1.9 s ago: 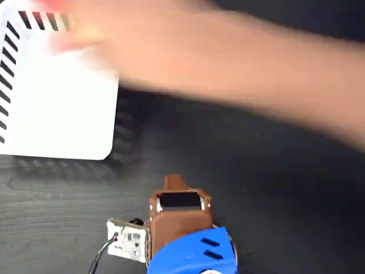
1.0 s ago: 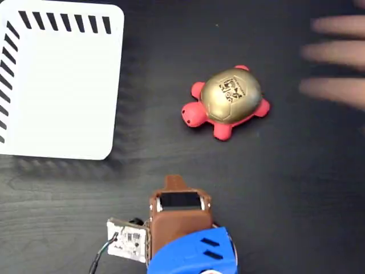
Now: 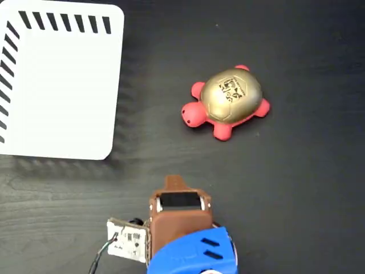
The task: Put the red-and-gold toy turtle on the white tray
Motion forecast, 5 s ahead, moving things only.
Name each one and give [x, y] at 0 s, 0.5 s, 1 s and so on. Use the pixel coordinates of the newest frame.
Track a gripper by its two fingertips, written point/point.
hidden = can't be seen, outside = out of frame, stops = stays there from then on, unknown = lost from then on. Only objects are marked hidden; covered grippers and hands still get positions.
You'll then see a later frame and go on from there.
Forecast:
robot gripper: [173, 176]/[174, 180] [173, 176]/[174, 180] [173, 176]/[174, 180] [178, 164]/[179, 169] [182, 152]/[184, 159] [218, 112]/[221, 122] [219, 88]/[236, 122] [212, 63]/[238, 119] [214, 56]/[243, 116] [219, 57]/[246, 116] [218, 64]/[245, 119]

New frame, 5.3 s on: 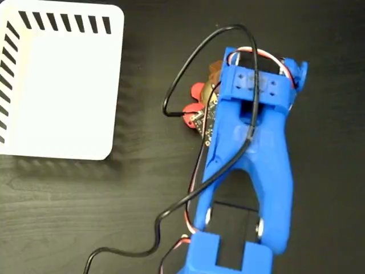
red-and-gold toy turtle: [228, 101] [227, 100] [213, 86] [141, 71] [83, 65] [58, 70] [59, 72] [63, 71] stops
robot gripper: [217, 67]/[244, 121] [219, 75]/[239, 119] [206, 62]/[225, 107] [138, 48]/[148, 94] [82, 43]/[87, 89] [57, 47]/[61, 94] [56, 44]/[60, 95] [56, 35]/[61, 95] [63, 39]/[68, 90] [104, 64]/[110, 88] [158, 141]/[159, 148]

